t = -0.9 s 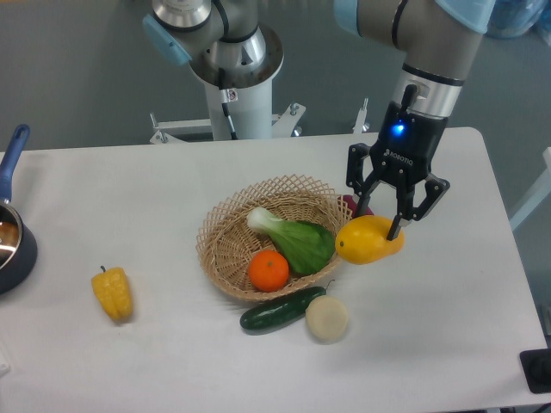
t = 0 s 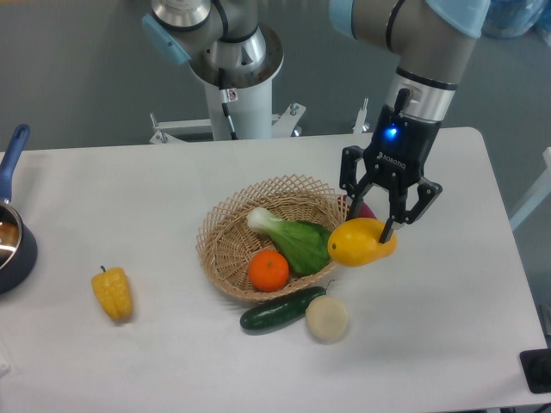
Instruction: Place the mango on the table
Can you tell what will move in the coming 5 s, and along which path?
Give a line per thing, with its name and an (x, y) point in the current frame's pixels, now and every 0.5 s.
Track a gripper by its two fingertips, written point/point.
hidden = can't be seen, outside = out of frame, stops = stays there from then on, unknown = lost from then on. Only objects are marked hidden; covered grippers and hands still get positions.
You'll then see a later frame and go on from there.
yellow mango: (362, 242) (347, 249) (288, 285) (239, 303) (206, 318) (194, 329) (183, 337) (177, 338) (176, 335) (178, 333) (182, 331)
gripper: (375, 239)/(354, 228) (361, 244)/(341, 233) (305, 281)/(284, 269) (246, 302)/(228, 290) (220, 313)/(204, 301) (208, 327)/(191, 317) (198, 337)/(182, 326) (187, 339)/(172, 327) (182, 336)/(168, 324) (186, 334)/(172, 322) (191, 332)/(177, 320)

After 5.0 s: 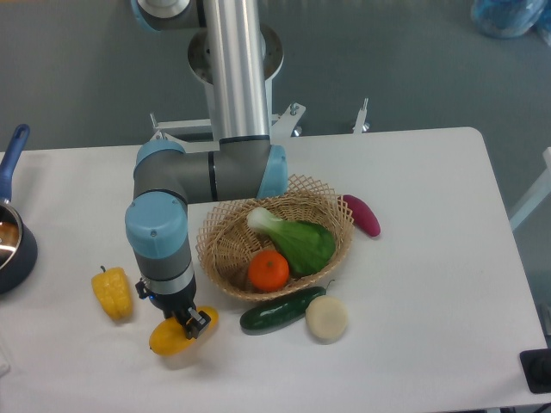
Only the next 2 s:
gripper: (191, 332)/(177, 320) (188, 333)/(173, 320) (189, 336)/(170, 318) (194, 337)/(161, 307) (271, 322)/(231, 295)

